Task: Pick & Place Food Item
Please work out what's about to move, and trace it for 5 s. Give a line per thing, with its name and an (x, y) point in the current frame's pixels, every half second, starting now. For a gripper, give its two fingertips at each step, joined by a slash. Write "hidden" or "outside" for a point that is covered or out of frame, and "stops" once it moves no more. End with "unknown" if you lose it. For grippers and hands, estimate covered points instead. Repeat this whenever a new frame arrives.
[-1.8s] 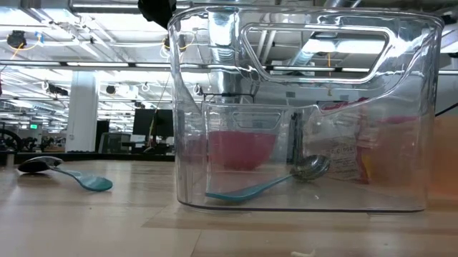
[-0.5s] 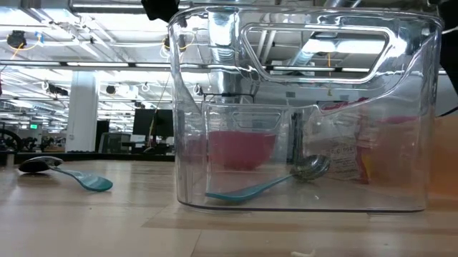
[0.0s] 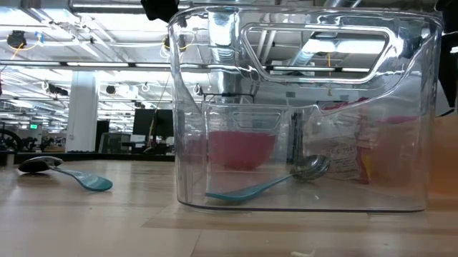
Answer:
brown food box: hidden (457, 102) (454, 103) (449, 104) (449, 104) (447, 107) stops
robot's left gripper: (181, 27)/outside (183, 26)/outside (185, 25)/outside (184, 25)/outside (184, 25)/outside (184, 25)/outside (184, 25)/outside (185, 25)/outside (200, 13)/outside outside outside
robot's right gripper: outside outside outside outside/(443, 126) outside/(439, 126) outside/(431, 123) outside/(413, 102) outside/(408, 62) outside outside outside

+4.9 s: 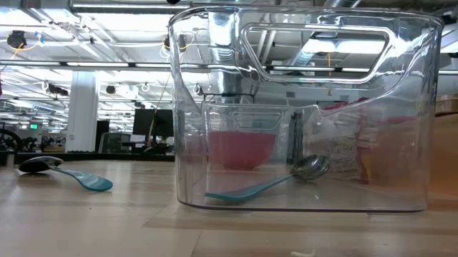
teal-handled spoon: (66, 173) (66, 173) (66, 173) (66, 173) (66, 173) (66, 173) (66, 173) (68, 173) (77, 173) (79, 160) (92, 110)
robot's left gripper: outside outside (139, 9)/outside (88, 25)/(127, 1) (30, 36)/(91, 26) (34, 105)/(102, 88) (12, 148)/(85, 134) (26, 174)/(86, 162) (55, 173)/(85, 166) (77, 169)/(86, 167) (97, 160)/(98, 160)

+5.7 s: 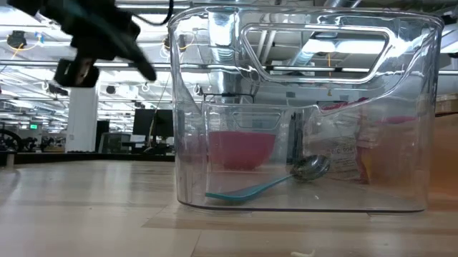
teal-handled spoon: (112, 39) (162, 22) (206, 11) (239, 18) (253, 51) (256, 80) (253, 104) (280, 138) (307, 172) (312, 179) (312, 179)
teal-handled spoon: (270, 180) (270, 180) (270, 180) (270, 180) (270, 180) (270, 180) (267, 179) (261, 178) (256, 177) stops
robot's left gripper: (145, 61)/(146, 61) outside outside (275, 8)/(275, 7) (286, 58)/(286, 58) (289, 80)/(289, 80) (287, 96)/(288, 96) (291, 94)/(294, 89) (294, 92)/(299, 79) (324, 37)/(327, 19) outside
robot's right gripper: outside outside outside outside outside outside outside outside outside outside outside/(358, 21)

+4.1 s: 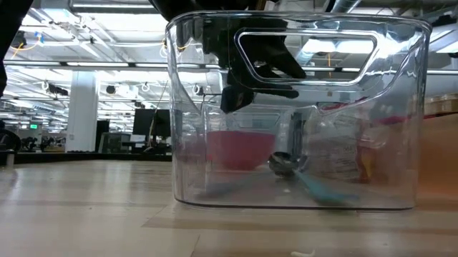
robot's left gripper: (296, 90)/(301, 77) (328, 14)/outside outside outside outside outside stops
robot's right gripper: outside outside (341, 7)/(360, 31) (338, 56)/(363, 69) (339, 114)/(364, 114) (333, 140)/(361, 143) (334, 150)/(354, 154) (336, 148)/(349, 152) (339, 148)/(353, 152) (338, 139)/(352, 142) (338, 148)/(352, 152)

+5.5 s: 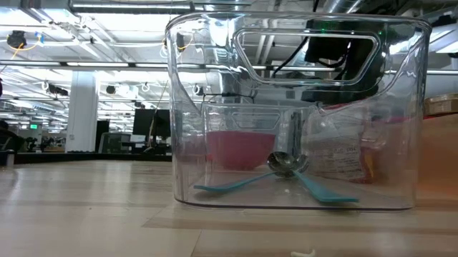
red snack packet: hidden hidden hidden (344, 115) (323, 80) (288, 67) (267, 93) (269, 103) (270, 112) (266, 126) (264, 130)
robot's right gripper: (337, 153)/(348, 155) (339, 155)/(346, 157) (343, 152)/(343, 152) (351, 111)/(351, 111) (330, 61)/(330, 61) (287, 53)/(287, 53) (267, 83)/(267, 83) (268, 98)/(268, 98) (271, 99)/(271, 99) (268, 108)/(268, 108) (271, 109)/(271, 109)

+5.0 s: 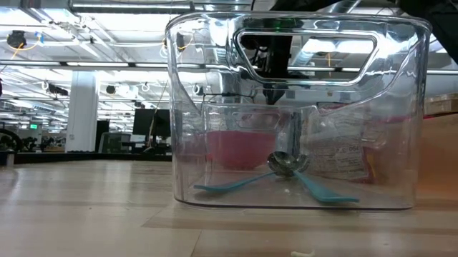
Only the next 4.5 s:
robot's right gripper: (271, 109)/(271, 109) (267, 100)/(278, 101) (286, 66)/(300, 66) (327, 33)/(340, 36) (402, 96)/(419, 95) (393, 111)/(407, 111) (399, 137)/(414, 137) (397, 152)/(412, 153) (401, 160)/(415, 161) (401, 152)/(415, 155)

